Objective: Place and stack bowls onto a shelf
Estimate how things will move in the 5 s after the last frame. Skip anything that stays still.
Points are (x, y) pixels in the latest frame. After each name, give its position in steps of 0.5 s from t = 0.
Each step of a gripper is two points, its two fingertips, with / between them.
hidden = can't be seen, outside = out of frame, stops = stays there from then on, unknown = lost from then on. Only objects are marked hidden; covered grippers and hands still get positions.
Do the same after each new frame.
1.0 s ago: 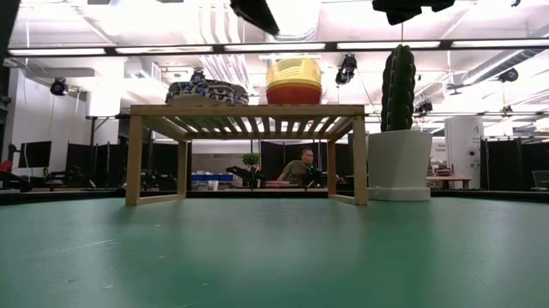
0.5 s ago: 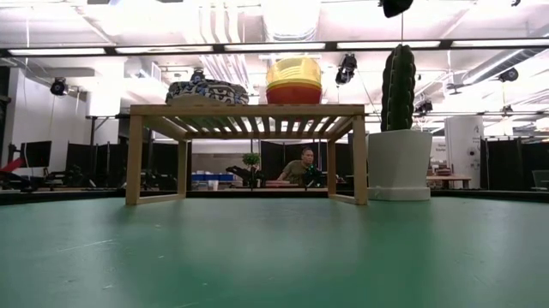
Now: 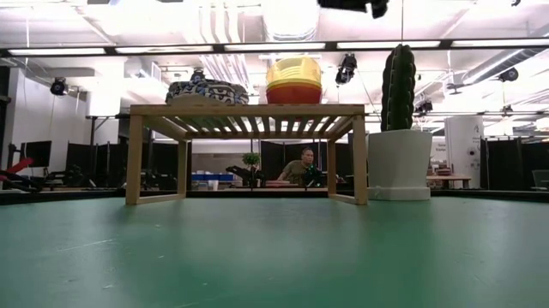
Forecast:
robot's left gripper: outside outside outside (141, 28)/(132, 19) (119, 40)/(117, 37) (123, 65)/(123, 65) (124, 67)/(124, 67) (128, 72)/(128, 72) (133, 79)/(133, 79) stops
robot's right gripper: outside/(322, 2) (292, 57)/(292, 57) (289, 57)/(289, 57) (335, 61)/(335, 61) (363, 55)/(363, 55) (385, 65)/(385, 65) (400, 75)/(400, 75) (412, 63)/(412, 63) (422, 90)/(422, 90) (417, 111)/(417, 111) (417, 112)/(417, 112)

